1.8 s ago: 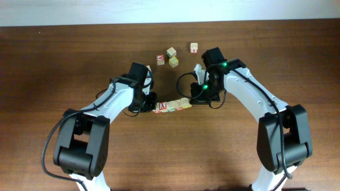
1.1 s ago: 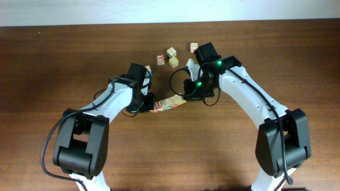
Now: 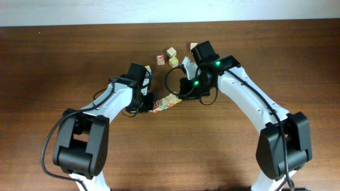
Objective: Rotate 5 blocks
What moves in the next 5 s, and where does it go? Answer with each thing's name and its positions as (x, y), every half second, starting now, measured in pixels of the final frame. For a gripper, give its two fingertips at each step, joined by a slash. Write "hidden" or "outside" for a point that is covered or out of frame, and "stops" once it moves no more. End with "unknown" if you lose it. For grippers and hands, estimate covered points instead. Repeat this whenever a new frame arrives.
wooden letter block with green side: (164, 103) (160, 102) (161, 102) (159, 102) (158, 102) stops
wooden letter block with red side: (170, 100) (164, 100) (163, 99) (160, 99) (158, 99) stops
wooden letter block with yellow side: (176, 98) (168, 97) (164, 96) (161, 96) (158, 97) (157, 96) stops
robot's left gripper: (149, 110)/(149, 110) (150, 109)/(150, 109) (154, 110)/(154, 110) (152, 109)/(152, 109) (152, 109)/(152, 109) (143, 106)/(143, 106) (143, 106)/(143, 106) (143, 106)/(143, 106) (143, 106)/(143, 106) (143, 106)/(143, 106) (138, 99)/(138, 99)
robot's right gripper: (178, 98)/(178, 98) (170, 98)/(170, 98) (166, 97)/(166, 97) (165, 96)/(165, 96) (161, 97)/(161, 97) (158, 98)/(158, 98) (158, 96)/(158, 96) (158, 98)/(158, 98) (158, 97)/(158, 97) (159, 96)/(159, 96) (161, 85)/(161, 85)

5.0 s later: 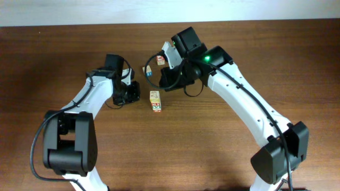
robot's left gripper: (138, 99)/(138, 99) (121, 81)/(121, 81) (103, 85)/(119, 82) (88, 90)/(119, 88) stops
robot's right gripper: (161, 85)/(161, 85) (184, 71)/(184, 71) (204, 74)/(223, 71) (219, 78)/(245, 74) (224, 77)/(255, 73) (233, 86)/(269, 80) (236, 85)/(272, 80) (244, 64)/(282, 58) (249, 94)/(282, 91) (245, 112)/(276, 110) (241, 116)/(270, 114)

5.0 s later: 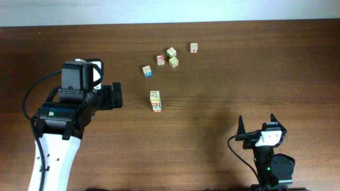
robot's left gripper: (87, 92)/(118, 90) (87, 92)/(118, 90) (87, 92)/(118, 90) (78, 93)/(111, 90) (74, 99)/(107, 96) (75, 102)/(110, 103) (79, 112)/(112, 112) (89, 119)/(119, 120) stops

